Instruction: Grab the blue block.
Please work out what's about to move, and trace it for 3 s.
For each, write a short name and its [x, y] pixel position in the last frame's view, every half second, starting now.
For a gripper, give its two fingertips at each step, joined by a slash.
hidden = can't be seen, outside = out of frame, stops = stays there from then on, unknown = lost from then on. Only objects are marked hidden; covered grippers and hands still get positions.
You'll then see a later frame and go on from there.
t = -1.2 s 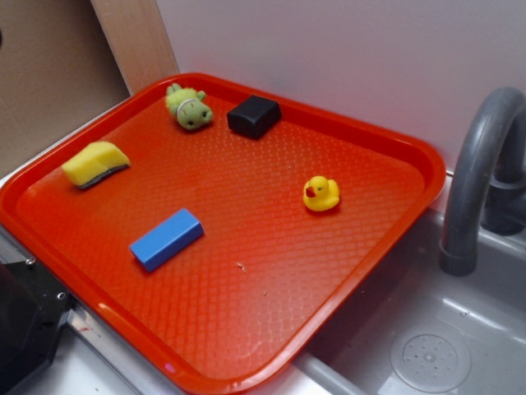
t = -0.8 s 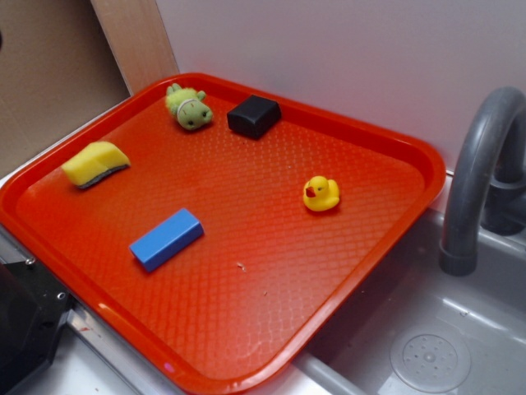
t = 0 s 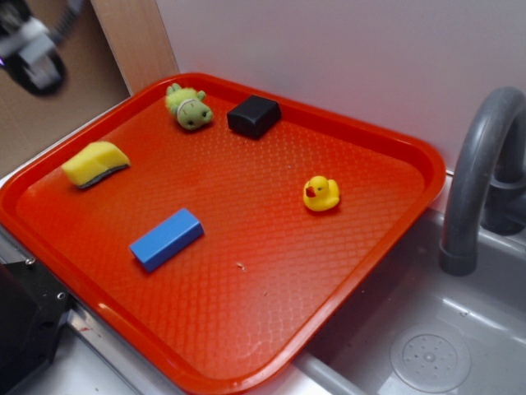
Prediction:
blue block: [167, 239] [167, 239] [167, 239] [166, 240] [165, 239] [122, 172] [122, 68]
black robot gripper: [48, 89]/[3, 63] [142, 174]/[99, 138] [164, 250]/[125, 211] [163, 273]/[127, 235] [164, 275]/[134, 243] [121, 210]/[88, 179] [131, 98]/[92, 70]

